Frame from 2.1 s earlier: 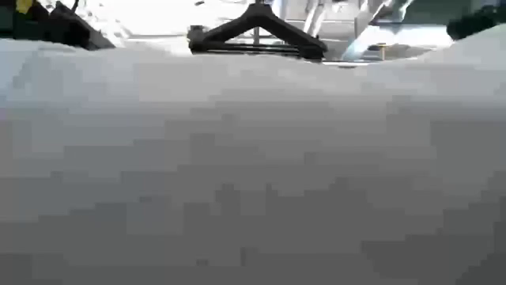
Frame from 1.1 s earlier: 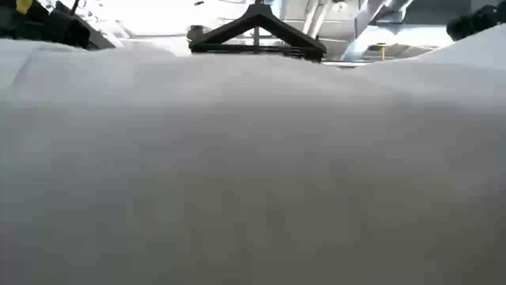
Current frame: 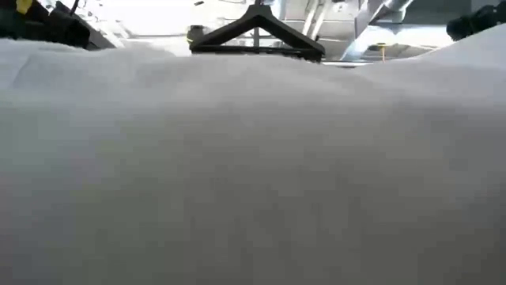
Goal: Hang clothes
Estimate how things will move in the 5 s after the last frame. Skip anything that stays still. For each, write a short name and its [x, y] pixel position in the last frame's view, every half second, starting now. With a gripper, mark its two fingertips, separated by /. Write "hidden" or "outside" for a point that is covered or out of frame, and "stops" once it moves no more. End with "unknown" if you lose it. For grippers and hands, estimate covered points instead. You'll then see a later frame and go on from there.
black clothes hanger: [258, 32] [258, 32] [258, 32] [258, 32] [258, 32] [258, 32] [256, 32] [256, 30] [258, 28] [260, 23] [263, 15]
robot's left gripper: [131, 80]/[130, 80] [134, 83]/[134, 83] [140, 86]/[140, 86] [140, 86]/[140, 86] [140, 84]/[140, 84] [140, 84]/[140, 84] [140, 84]/[140, 84] [140, 84]/[140, 84] [140, 84]/[140, 84] [140, 79]/[140, 79] [140, 72]/[140, 72]
robot's right gripper: [400, 70]/[396, 72] [397, 73]/[394, 75] [403, 37]/[402, 42] [366, 25]/[368, 29] [353, 27]/[356, 27] [326, 36]/[330, 39] [316, 48]/[322, 54] [311, 39]/[314, 46] [304, 34]/[306, 38] [304, 35]/[304, 36] [310, 16]/[310, 17]

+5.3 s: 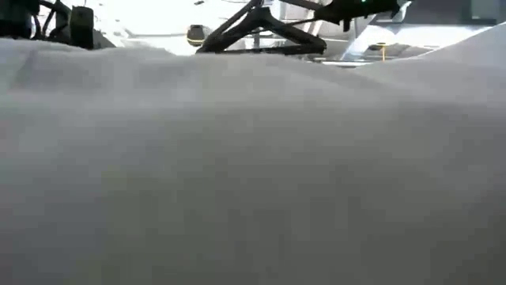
black clothes hanger: [264, 11] [256, 6] [273, 25] [304, 60] hidden hidden hidden hidden hidden hidden hidden
robot's left gripper: [140, 71]/[140, 71] [138, 44]/[138, 44] [166, 0]/[166, 0] outside [170, 20]/[172, 17] [172, 18]/[175, 14] [178, 26]/[181, 22] stops
robot's right gripper: [316, 12]/[316, 12] outside [325, 3]/[325, 6] [326, 86]/[328, 92] [338, 95]/[345, 114] [326, 35]/[330, 50] [317, 41]/[322, 50] [313, 50]/[319, 55] [311, 55]/[317, 59] [308, 49]/[312, 55] [303, 40]/[304, 47]

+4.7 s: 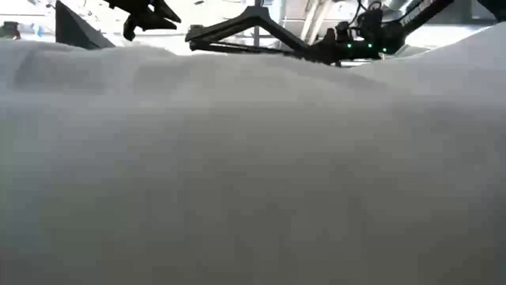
black clothes hanger: [253, 32] [256, 32] [263, 29] [265, 17] [272, 13] [269, 9] [267, 5] [265, 2] hidden hidden hidden
robot's left gripper: [178, 25]/[181, 21] [178, 25]/[181, 21] [178, 25]/[181, 20] [178, 25]/[181, 20] [178, 24]/[182, 20] [174, 15]/[177, 11] [172, 8]/[175, 5] outside outside outside [164, 1]/outside
robot's right gripper: [306, 47]/[309, 54] [302, 37]/[303, 42] [306, 29]/[307, 30] [316, 12]/[316, 13] outside outside outside outside [294, 7]/[294, 10] [286, 77]/[288, 83] [305, 94]/[311, 107]

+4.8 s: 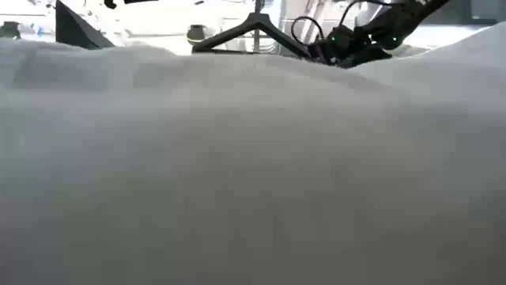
black clothes hanger: [257, 38] [257, 38] [257, 38] [257, 38] [256, 37] [253, 36] [255, 36] [260, 35] [264, 27] [261, 10] hidden
robot's left gripper: outside [167, 13]/[170, 10] [183, 39]/[187, 36] [190, 48]/[194, 46] [190, 48]/[194, 45] [190, 48]/[194, 46] [190, 48]/[194, 46] [189, 50]/[193, 48] [189, 49]/[193, 47] [184, 27]/[187, 25] [175, 20]/[178, 17]
robot's right gripper: [301, 98]/[305, 106] [312, 80]/[319, 98] [326, 37]/[334, 44] [317, 48]/[323, 52] [311, 53]/[317, 56] [303, 50]/[308, 54] [302, 46]/[304, 52] [302, 41]/[302, 42] [309, 30]/[309, 30] [318, 12]/[318, 13] outside

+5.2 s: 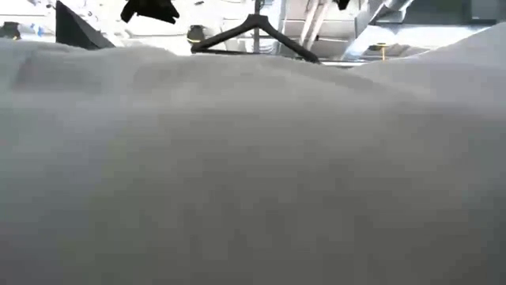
robot's left gripper: [176, 20]/[179, 16] [154, 34]/[157, 30] [151, 30]/[153, 27] [149, 26]/[150, 22] [149, 25]/[150, 21] [161, 37]/[162, 33] [163, 84]/[166, 82] [159, 106]/[163, 104] [166, 105]/[169, 103] stops
robot's right gripper: outside [314, 14]/[314, 15] [304, 14]/[305, 17] outside [343, 72]/[358, 94] [333, 26]/[345, 54] [316, 119]/[325, 134] [328, 143]/[335, 159] [322, 127]/[327, 147] [317, 145]/[322, 162] [305, 140]/[309, 153]

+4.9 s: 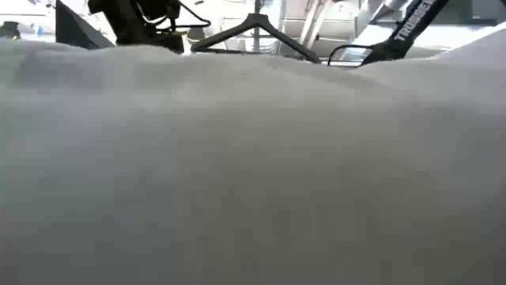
black clothes hanger: hidden hidden hidden hidden hidden [304, 69] [307, 66] [307, 66] [310, 68] [313, 65] [315, 56]
robot's left gripper: [169, 104]/[172, 102] [169, 103]/[171, 101] [169, 103]/[172, 101] [169, 103]/[172, 101] [179, 87]/[182, 85] [194, 109]/[201, 104] [202, 151]/[209, 144] [206, 154]/[212, 147] [206, 161]/[207, 160] [197, 116]/[197, 116] [198, 111]/[198, 111]
robot's right gripper: [306, 142]/[310, 156] [304, 132]/[307, 144] [295, 133]/[303, 151] [283, 142]/[284, 146] [292, 80]/[293, 83] [332, 60]/[333, 62] [340, 57]/[341, 59] [341, 58]/[342, 60] [344, 62]/[344, 64] [358, 61]/[359, 62] [364, 48]/[364, 50]

